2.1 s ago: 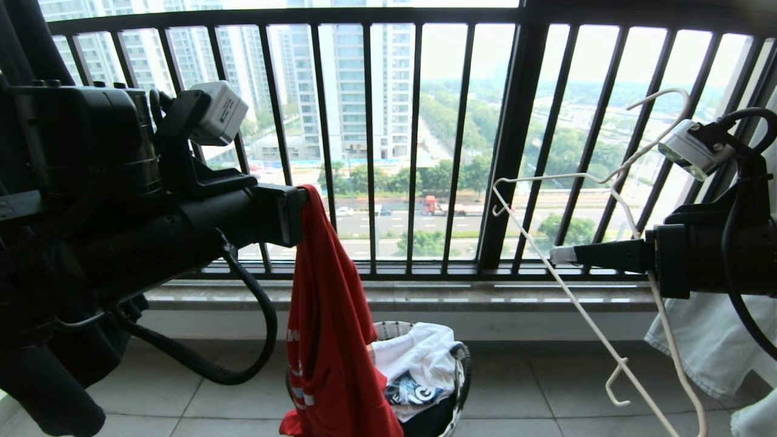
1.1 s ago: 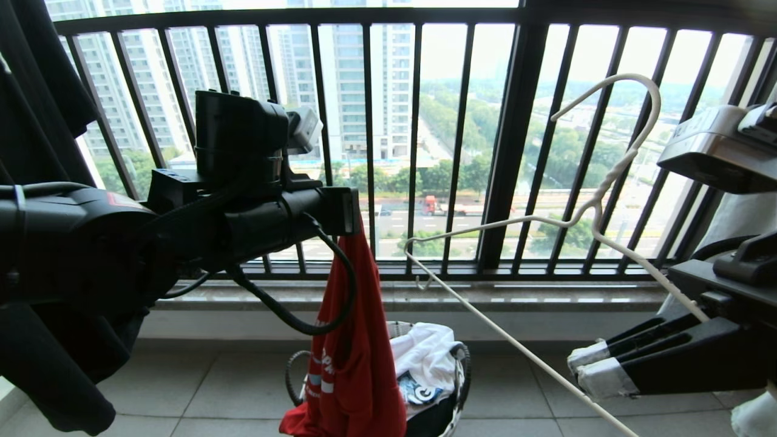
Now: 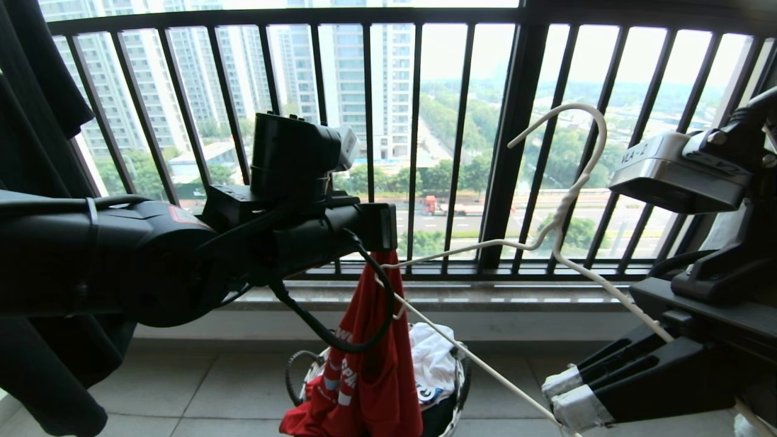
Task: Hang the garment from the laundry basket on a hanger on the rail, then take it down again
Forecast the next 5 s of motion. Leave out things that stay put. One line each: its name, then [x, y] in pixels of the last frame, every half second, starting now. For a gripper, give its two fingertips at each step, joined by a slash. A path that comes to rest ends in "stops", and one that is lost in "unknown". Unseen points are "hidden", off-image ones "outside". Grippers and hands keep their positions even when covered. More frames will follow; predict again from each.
white wire hanger: [552, 297] [563, 286] [571, 274] [560, 294] [559, 291] [557, 288] [556, 279] [550, 284] [539, 289] [525, 316] [529, 325]
robot's left gripper: [388, 216]/[390, 216] [384, 216]/[386, 216] [394, 219]/[396, 219] [393, 219]/[395, 219] [404, 228]/[406, 228] [381, 201]/[383, 201] [381, 200]/[384, 200] [414, 219]/[417, 219] [431, 222]/[434, 222] [406, 205]/[410, 206] [390, 211]/[393, 212]
robot's right gripper: [553, 403]/[547, 390] [553, 375]/[549, 365] [556, 364]/[551, 354] [557, 408]/[550, 393] [550, 392]/[545, 379] [541, 379]/[538, 368] [535, 363]/[533, 352] [528, 360]/[527, 350] [512, 363]/[512, 353] [511, 435]/[508, 419] outside

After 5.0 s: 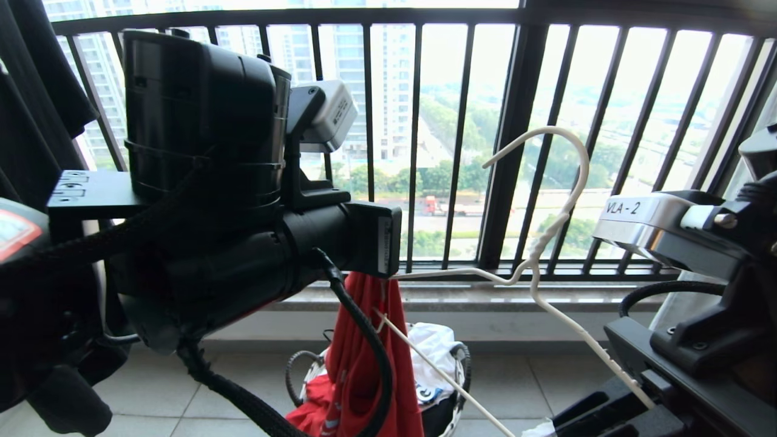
red T-shirt: [368, 362] [375, 360] [380, 356] [375, 350] [360, 339] [345, 329] [335, 322] [338, 325] [350, 327] [363, 333] [367, 332]
white wire hanger: [529, 325] [546, 312] [534, 319] [529, 322] [539, 316] [549, 310] [557, 304] [567, 303] [568, 301] [572, 298] [574, 303]
robot's left gripper: [390, 211]/[393, 212] [430, 255]/[433, 256] [445, 280]/[448, 281] [415, 232]/[419, 233] [360, 179]/[363, 180] [342, 173]/[345, 175] [310, 179]/[312, 181] [318, 184]/[320, 186] [351, 184]/[353, 186] [385, 200]/[386, 202] [404, 200]/[405, 202]
robot's right gripper: outside outside outside/[529, 421] outside [518, 423]/[515, 406] outside/[531, 429] outside/[551, 425] outside/[564, 434] stops

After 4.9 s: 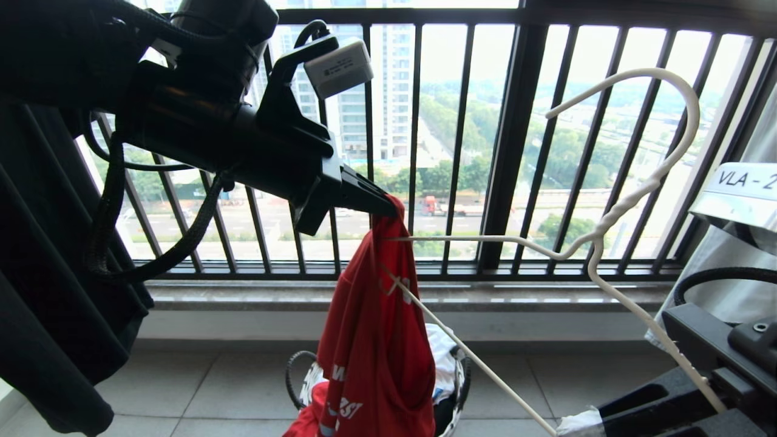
red T-shirt: [370, 335] [358, 323] [344, 314] [354, 323] [365, 327] [378, 326] [387, 307] [376, 313] [375, 317] [382, 316] [401, 314]
white wire hanger: [575, 296] [571, 322] [558, 357] [578, 336] [572, 318] [585, 316] [602, 314] [615, 302] [617, 290] [614, 279] [608, 253]
robot's left gripper: [402, 204]/[403, 206] [373, 177]/[373, 179] [351, 151]/[352, 153] [371, 180]/[371, 182] [412, 209]/[413, 212] [450, 214]/[451, 217] [427, 144]/[429, 145] [381, 163]/[382, 165] [385, 196]/[387, 198] [426, 207]/[428, 210] [484, 215]/[487, 218]
robot's right gripper: outside/[560, 434] outside outside outside outside outside outside outside outside outside outside

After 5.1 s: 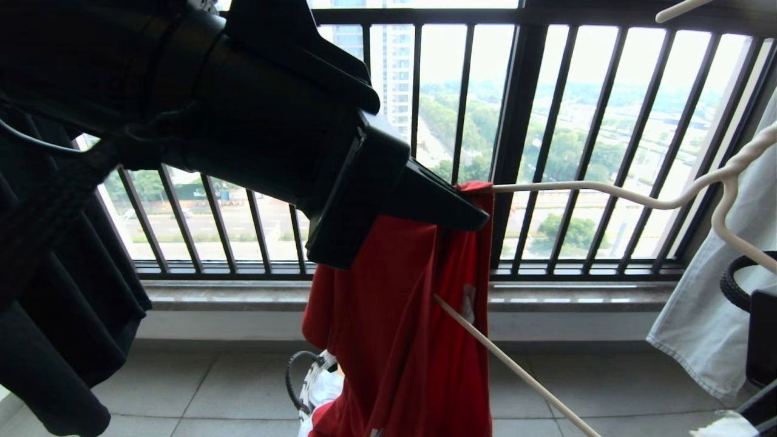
red T-shirt: [404, 313] [432, 295] [467, 277] [474, 280] [481, 284] [480, 287] [480, 292] [483, 295] [467, 298] [433, 301] [409, 293]
white wire hanger: [607, 249] [594, 233] [589, 237] [584, 239] [579, 242] [575, 243] [577, 243] [577, 243] [550, 250] [521, 252] [516, 244]
robot's left gripper: [491, 214]/[494, 217] [555, 171]/[560, 174] [625, 131]/[632, 134] [643, 127]/[650, 130] [657, 135]/[664, 138] [632, 128]/[690, 151] [553, 146]/[698, 220] [467, 167]/[589, 247] [324, 265]/[326, 267] [252, 202]/[253, 203] [248, 100]/[247, 99]
robot's right gripper: outside [713, 423]/[670, 394] [643, 408]/[613, 384] [601, 374]/[580, 356] [571, 354]/[556, 340] [570, 351]/[555, 338] [571, 347]/[556, 333] [571, 336]/[556, 324] [532, 332]/[523, 322] [515, 348]/[502, 337] [556, 367]/[531, 350]

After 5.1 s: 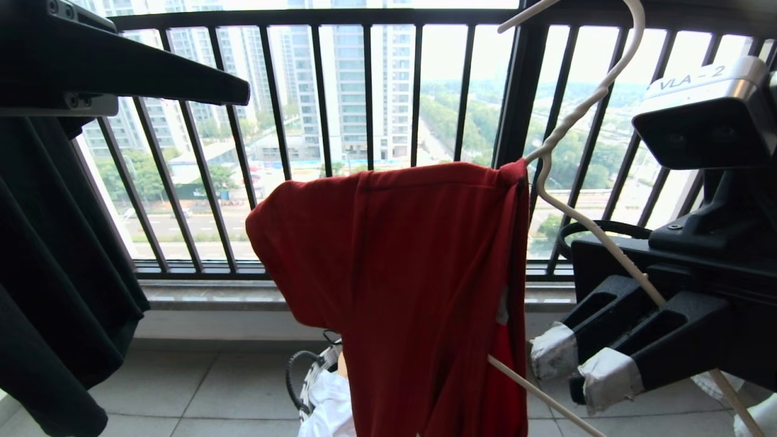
red T-shirt: [407, 291] [395, 294] [388, 294] [386, 298] [389, 299] [392, 299] [395, 299] [398, 298] [391, 299] [391, 300] [386, 310]
white wire hanger: [516, 243] [516, 243] [501, 240] [496, 243] [498, 242] [502, 238] [508, 234] [513, 231] [514, 233] [512, 235] [512, 252]
robot's left gripper: [248, 90]/[246, 90] [338, 155]/[340, 166] [357, 145]/[373, 165] [377, 163]/[383, 177] [381, 181]/[395, 198] [384, 199]/[405, 222] [381, 215]/[397, 249] [382, 222]/[392, 259] [386, 234]/[388, 242] stops
robot's right gripper: [567, 375]/[540, 357] [606, 402]/[568, 379] [579, 395]/[546, 374] [566, 397]/[535, 377] [567, 393]/[536, 373] [578, 379]/[546, 360] [589, 335]/[558, 319] [596, 319]/[565, 305] [598, 316]/[567, 302] [599, 311]/[567, 296] [625, 310]/[507, 251]

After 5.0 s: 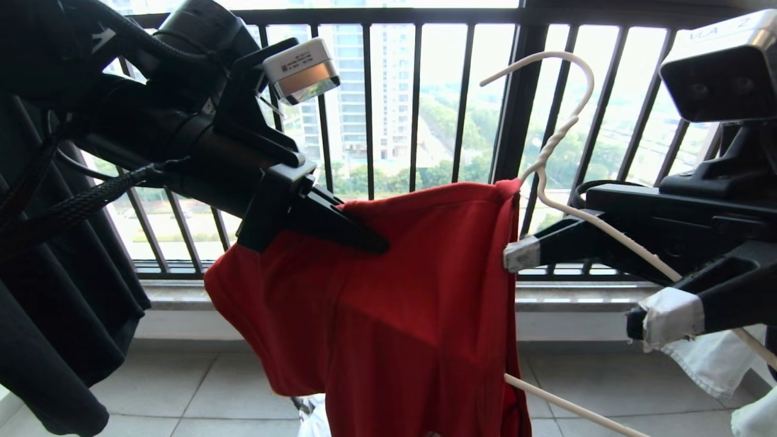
red T-shirt: [386, 310] [363, 306] [340, 296] [315, 293] [290, 297] [274, 295] [270, 290] stops
white wire hanger: [512, 252] [470, 215] [442, 195] [407, 186] [367, 184] [343, 175] [336, 163] [332, 158] stops
robot's left gripper: [387, 235]/[388, 241] [383, 227]/[384, 230] [368, 211]/[369, 214] [330, 207]/[330, 209] [297, 215]/[297, 217] [286, 209]/[286, 211] [281, 206]/[281, 208] stops
robot's right gripper: [625, 310]/[507, 251] [566, 243]/[495, 207] [580, 216]/[537, 208] [644, 175]/[613, 188] [634, 290]/[634, 291] [550, 353]/[550, 353] [469, 326]/[491, 344] [441, 328]/[476, 354] [423, 333]/[464, 359] [413, 337]/[457, 361] [429, 349]/[441, 355]

